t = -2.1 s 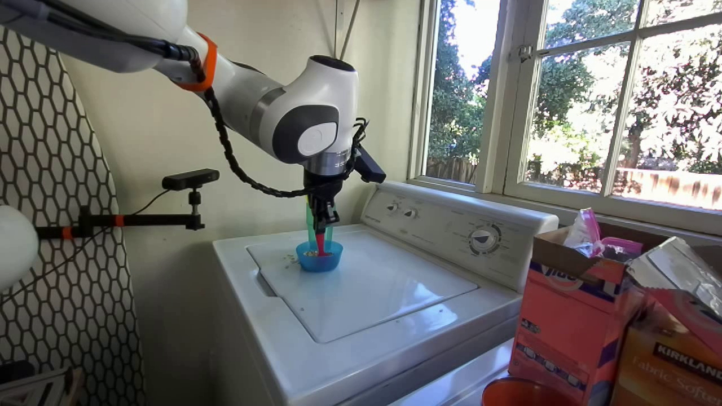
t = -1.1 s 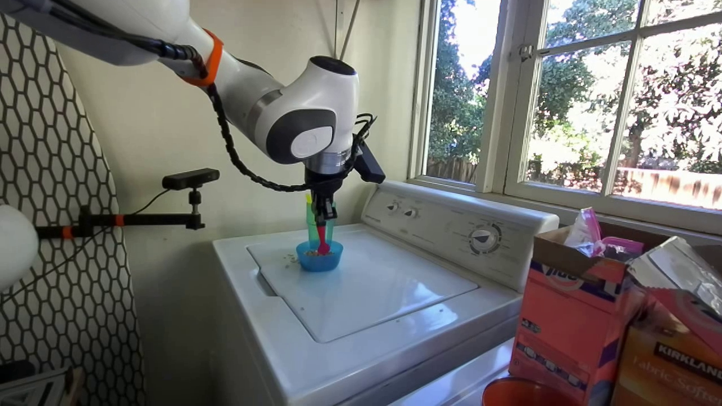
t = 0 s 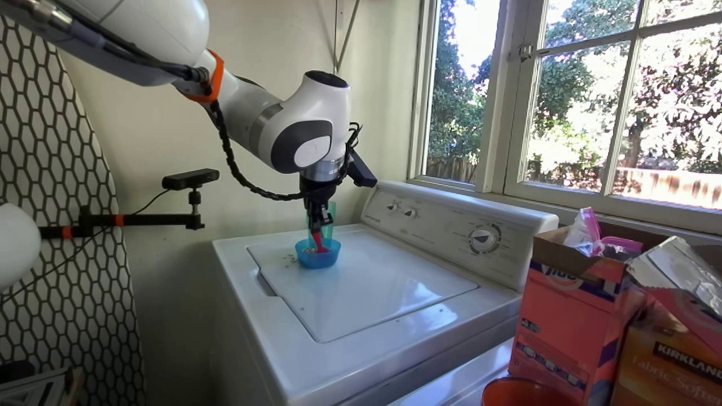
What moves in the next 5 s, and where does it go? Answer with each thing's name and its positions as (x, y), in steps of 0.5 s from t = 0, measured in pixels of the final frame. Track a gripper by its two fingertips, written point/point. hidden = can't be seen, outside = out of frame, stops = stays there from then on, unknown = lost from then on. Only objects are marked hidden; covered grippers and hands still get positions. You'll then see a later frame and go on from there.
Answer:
red plastic spoon: (318, 239) (318, 241) (316, 242) (322, 244) hidden hidden hidden hidden hidden hidden (324, 188)
gripper: (313, 230)/(315, 233) (312, 234)/(313, 237) (308, 236)/(309, 239) (315, 234)/(316, 238) (316, 229)/(317, 232) (311, 231)/(312, 234) (314, 233)/(315, 237) (316, 226)/(317, 230) (317, 211)/(318, 215) (317, 197)/(318, 201) (319, 184)/(321, 188)

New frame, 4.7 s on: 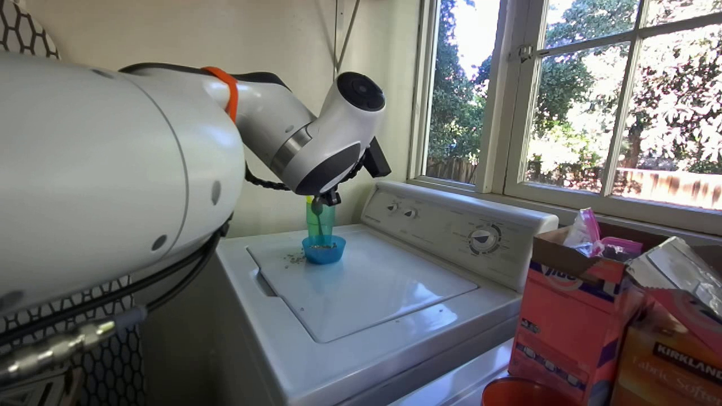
red plastic spoon: hidden (324, 188) (321, 190) (317, 191) (314, 189) (310, 185) (313, 180) (330, 180) (322, 205) (320, 217) (319, 228)
gripper: (317, 193)/(318, 197) (319, 181)/(321, 185) (316, 180)/(318, 183) (312, 184)/(314, 187) (308, 184)/(310, 187) (305, 177)/(309, 178) (306, 172)/(309, 173) (325, 169)/(328, 170) (319, 189)/(321, 192) (307, 211)/(309, 214) (315, 219)/(316, 222)

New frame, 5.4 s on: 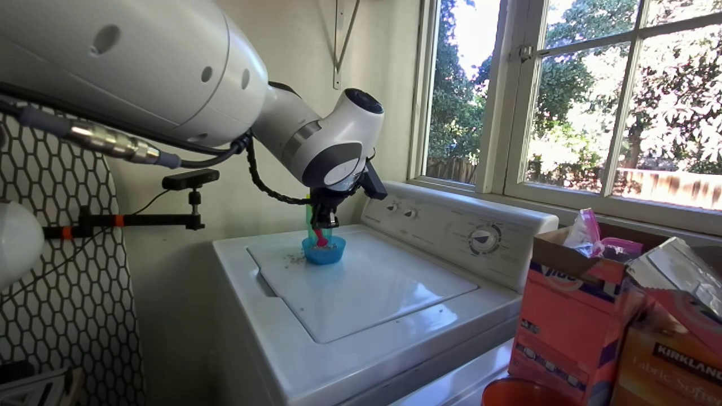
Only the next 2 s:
gripper: (314, 226)/(316, 229) (313, 233)/(314, 236) (312, 233)/(313, 237) (309, 231)/(313, 252) (307, 213)/(318, 240)

